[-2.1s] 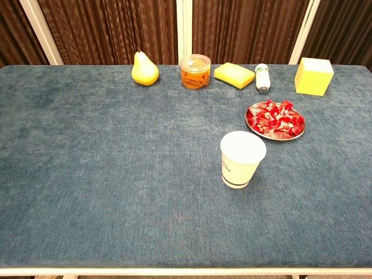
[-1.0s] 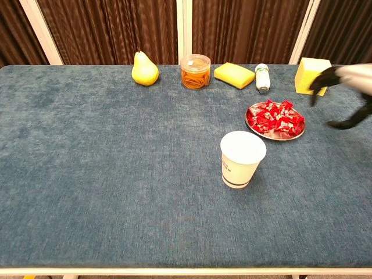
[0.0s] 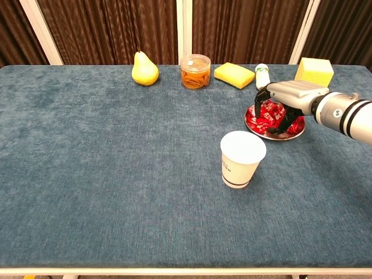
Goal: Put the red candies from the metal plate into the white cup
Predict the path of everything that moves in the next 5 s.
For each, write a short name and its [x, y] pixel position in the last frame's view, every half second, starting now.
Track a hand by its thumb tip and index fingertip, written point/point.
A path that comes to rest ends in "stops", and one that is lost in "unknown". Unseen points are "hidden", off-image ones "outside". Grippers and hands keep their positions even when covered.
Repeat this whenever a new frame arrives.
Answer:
red wrapped candy: [262, 125] [264, 125] [267, 116] [252, 123] [241, 143] [239, 159] [238, 163] stops
red wrapped candy: [255, 119] [255, 119] [255, 119] [255, 119] [255, 119] [255, 119] [255, 119] [255, 119] [254, 115] [254, 98] [239, 129]
five-fingered robot hand: [267, 130]/[257, 117] [268, 126]/[263, 119] [273, 113]/[269, 109] [259, 119]/[254, 116] [257, 123]/[249, 116] [272, 115]/[260, 99] [264, 122]/[255, 108] [259, 123]/[251, 112] [256, 121]/[249, 111] [258, 103]/[249, 93] [245, 134]/[234, 124]

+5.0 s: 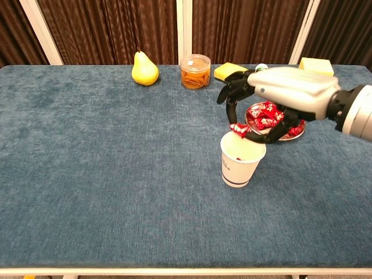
red wrapped candy: [239, 129] [238, 161] [238, 162] [238, 162] [238, 162] [238, 162] [238, 162] hidden hidden hidden hidden
red wrapped candy: [264, 123] [264, 123] [264, 123] [265, 123] [261, 118] [241, 106] [237, 135] [239, 153] stops
red wrapped candy: [285, 126] [285, 126] [285, 126] [286, 126] [289, 122] [291, 122] stops
red wrapped candy: hidden hidden [284, 108] [284, 108] [281, 106] hidden hidden [277, 105] [277, 105] [277, 105] hidden
five-fingered robot hand: [245, 134]/[234, 124] [259, 131]/[241, 116] [290, 110]/[276, 93] [274, 125]/[264, 112] [264, 123]/[257, 113] [246, 112]/[236, 101] [244, 132]/[226, 112] [262, 121]/[239, 94] [278, 104]/[265, 88] [267, 119]/[258, 105] [264, 123]/[255, 112]

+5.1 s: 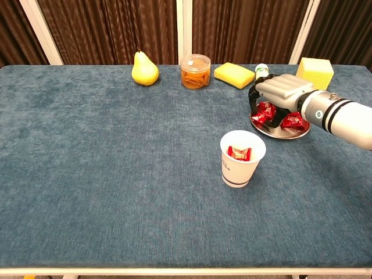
red wrapped candy: [259, 118] [257, 104] [241, 124] [241, 151] [242, 160] stops
red wrapped candy: [292, 121] [292, 121] hidden [292, 121] [292, 121] [291, 121] [290, 121] [287, 120] [270, 115] [241, 124] [240, 150]
five-fingered robot hand: [264, 123]/[255, 113] [261, 109]/[251, 99] [246, 130]/[235, 120] [259, 126]/[242, 110] [280, 115]/[265, 97] [297, 118]/[288, 106] [300, 127]/[292, 115] [290, 126]/[284, 113] [276, 117]/[269, 105] [249, 127]/[235, 118] [252, 138]/[237, 127]

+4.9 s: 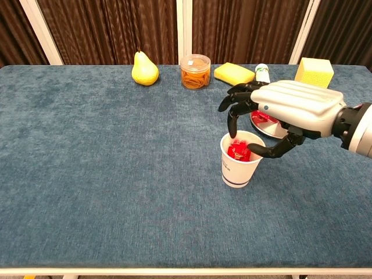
red wrapped candy: [277, 115] [277, 115] [277, 115] [277, 115] [275, 115] [271, 115] [266, 106] [257, 102] [243, 140] [235, 151] [237, 151]
red wrapped candy: [264, 110] [264, 110] [264, 110] [264, 110] [262, 112] [259, 116] [259, 117] [261, 121] stops
five-fingered robot hand: [248, 146]/[233, 137] [270, 104]/[252, 90] [286, 106]/[276, 96] [287, 114]/[278, 104] [283, 119]/[276, 108] [278, 118]/[272, 109] [272, 110]/[265, 100] [265, 105]/[254, 94] [253, 136]/[239, 127] [259, 132]/[244, 120] [283, 110]/[268, 95]

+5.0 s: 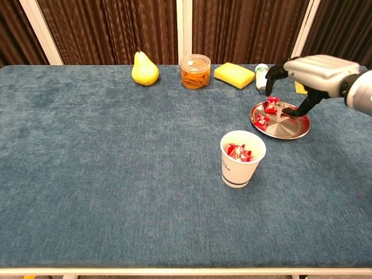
red wrapped candy: [261, 121] [261, 121] [262, 121] [264, 119] [267, 109] [250, 111] [241, 138] [246, 153] stops
five-fingered robot hand: [283, 110]/[268, 95] [276, 126]/[262, 113] [267, 128]/[255, 117] [266, 124]/[260, 115] [269, 114]/[263, 106] [252, 117]/[244, 108] [250, 133]/[238, 124] [269, 102]/[252, 90] [301, 98]/[289, 86] [299, 113]/[291, 102] [292, 117]/[287, 107]

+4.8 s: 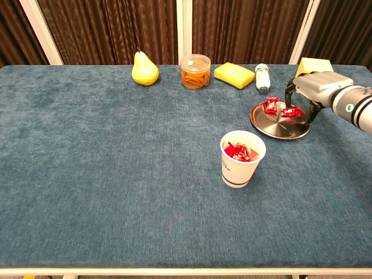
red wrapped candy: [292, 112] [291, 113] [281, 102] [266, 109] [250, 133] [247, 141] stops
red wrapped candy: [271, 105] [271, 105] [271, 105] [271, 105] [271, 105] [271, 105] [271, 105] [271, 105] [267, 109] [262, 117] [262, 119]
five-fingered robot hand: [293, 119]/[288, 107] [291, 115]/[286, 108] [281, 106]/[275, 99] [266, 114]/[258, 108] [253, 136]/[242, 130] [256, 121]/[238, 109] [284, 104]/[270, 90] [291, 105]/[281, 93] [281, 111]/[271, 99] [272, 118]/[259, 106] [274, 119]/[263, 106]

